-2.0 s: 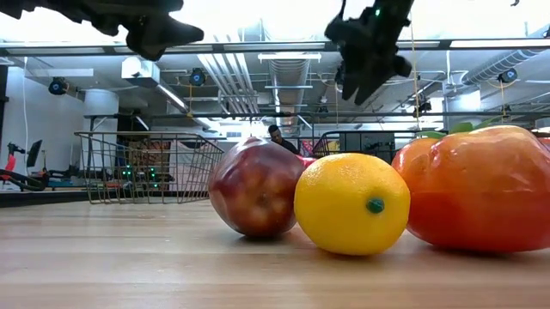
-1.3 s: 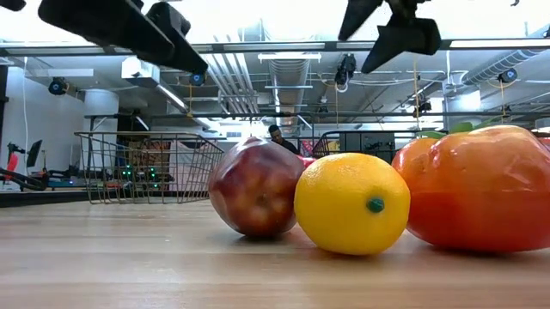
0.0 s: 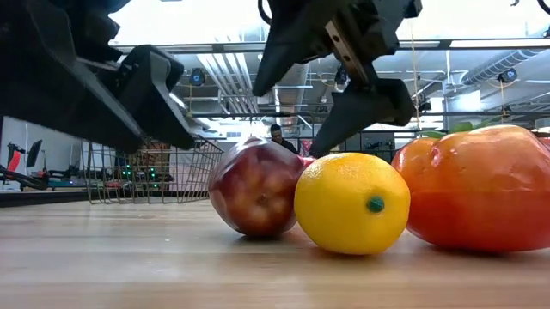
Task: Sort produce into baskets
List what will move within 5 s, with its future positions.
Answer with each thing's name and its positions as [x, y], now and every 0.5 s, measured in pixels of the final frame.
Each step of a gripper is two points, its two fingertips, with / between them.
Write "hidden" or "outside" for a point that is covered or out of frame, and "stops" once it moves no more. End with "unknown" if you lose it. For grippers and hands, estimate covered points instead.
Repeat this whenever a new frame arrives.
dark red apple: [257, 187] [256, 187] [251, 188] [238, 188] [233, 188] [238, 188] [243, 187] [243, 185] [231, 164] [190, 107] [166, 72]
robot's left gripper: [186, 146]/[138, 149] [194, 166]/[146, 175] [193, 186]/[146, 202] [205, 196]/[166, 215] [185, 211]/[142, 235] [196, 209]/[163, 232] [201, 208]/[171, 229] [201, 207]/[171, 229] [188, 168]/[155, 182] [155, 77]/[124, 71] outside
robot's right gripper: [258, 96]/[312, 153] [255, 122]/[312, 172] [241, 145]/[300, 191] [221, 166]/[278, 205] [245, 176]/[287, 205] [258, 139]/[277, 153] [246, 174]/[263, 175] [244, 204]/[263, 198] [242, 186]/[259, 182] [203, 139]/[228, 142] [132, 31]/[174, 60]

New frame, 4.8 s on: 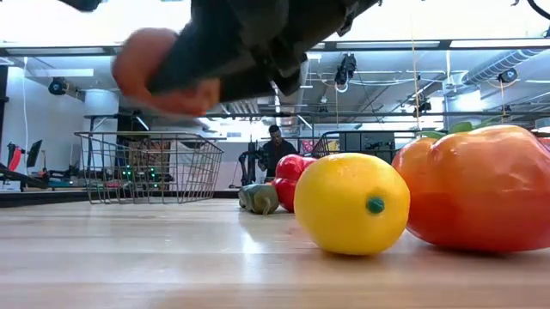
dark red apple: [166, 72] hidden hidden hidden hidden hidden hidden hidden [179, 46] [182, 110] [177, 146]
robot's left gripper: outside outside outside outside outside outside outside outside [183, 42]/[193, 36] [179, 110]/[191, 105] [178, 144]/[192, 140]
robot's right gripper: [153, 89]/[190, 103] outside outside outside outside outside outside outside/[228, 1] [252, 26]/[280, 41] [254, 52]/[276, 63] [254, 53]/[275, 64]

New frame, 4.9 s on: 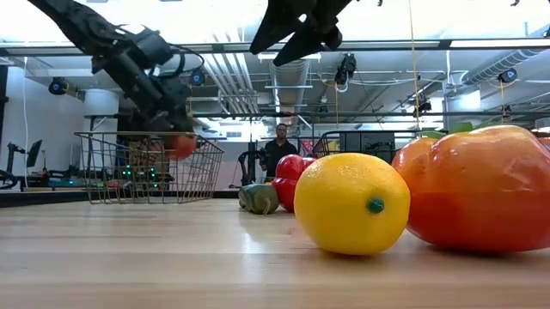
dark red apple: [180, 143] [167, 155] [159, 163] [157, 163] [172, 161] [178, 167] [177, 170] [171, 174] [164, 179] [158, 184] [156, 185]
robot's left gripper: [179, 142]/[192, 136] [169, 151]/[184, 151] [164, 161]/[171, 164] [167, 160]/[164, 161] [186, 156]/[184, 157] [187, 163]/[188, 165] [183, 165]/[187, 167] [177, 178]/[180, 181] [177, 182]/[181, 186] [175, 179]/[180, 182] [190, 128]/[196, 126]
robot's right gripper: [254, 53]/[275, 64] [258, 58]/[279, 68] [263, 63]/[282, 72] [266, 65]/[284, 73] [266, 66]/[284, 74] [267, 67]/[284, 74] [267, 68]/[284, 75] [267, 67]/[284, 74] [267, 68]/[284, 74] [267, 68]/[284, 75] [292, 78]/[303, 90]

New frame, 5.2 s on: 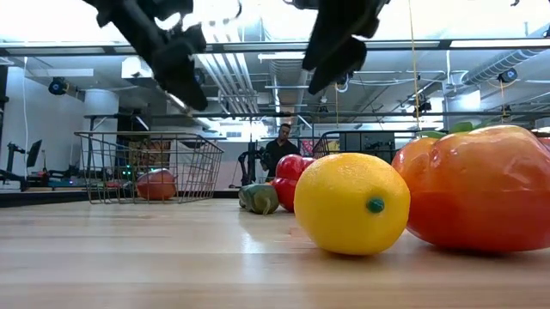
yellow lemon: [352, 203] [352, 203] [352, 203] [352, 203] [352, 203] [352, 203] [350, 203] [333, 191] [268, 137] [202, 84] [54, 8]
robot's left gripper: [203, 108]/[206, 105] [197, 63]/[194, 58] [176, 35]/[167, 19] [161, 26]/outside [157, 15]/outside [157, 11]/outside [157, 11]/outside [157, 12]/outside [156, 17]/outside [154, 7]/outside outside
robot's right gripper: [308, 68]/[313, 91] outside/[328, 44] outside outside/[324, 12] [409, 61]/[352, 97] [384, 110]/[336, 123] [389, 190]/[331, 171] [386, 220]/[332, 195] [378, 235]/[327, 209] [232, 117]/[228, 143] outside/[37, 56]

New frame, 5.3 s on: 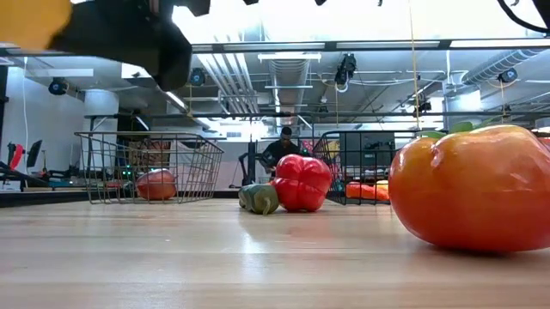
yellow lemon: [15, 3] [30, 1] [51, 4] hidden [188, 0] [188, 0] [187, 0] [187, 0] [186, 0] [181, 8] [176, 45]
robot's left gripper: outside outside outside outside outside outside outside outside outside outside [191, 33]/[196, 28]
robot's right gripper: outside outside/[15, 3] outside/[43, 17] outside outside/[175, 6] outside/[173, 2] outside/[173, 3] outside outside/[171, 0] outside outside/[254, 40]

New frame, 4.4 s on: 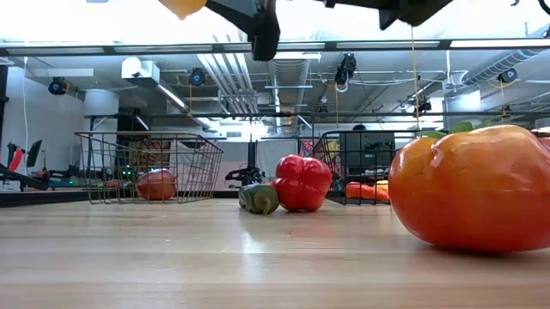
yellow lemon: [182, 1] [177, 38] [164, 79] [149, 115] [150, 136] [137, 163] [123, 187] stops
robot's left gripper: outside [191, 20]/[194, 11] [160, 86]/[168, 87] [148, 117]/[156, 122] [154, 126]/[159, 135] [154, 119]/[164, 128] [181, 46]/[192, 38] [158, 43]/[154, 11] [131, 73]/[116, 36] outside [50, 109]/[14, 99]
robot's right gripper: outside outside/[251, 40] outside/[256, 46] outside/[257, 46] outside/[257, 46] outside/[257, 45] [245, 12]/[264, 61] [247, 17]/[266, 64] [249, 21]/[270, 71] [271, 37]/[295, 92] [379, 73]/[405, 97]

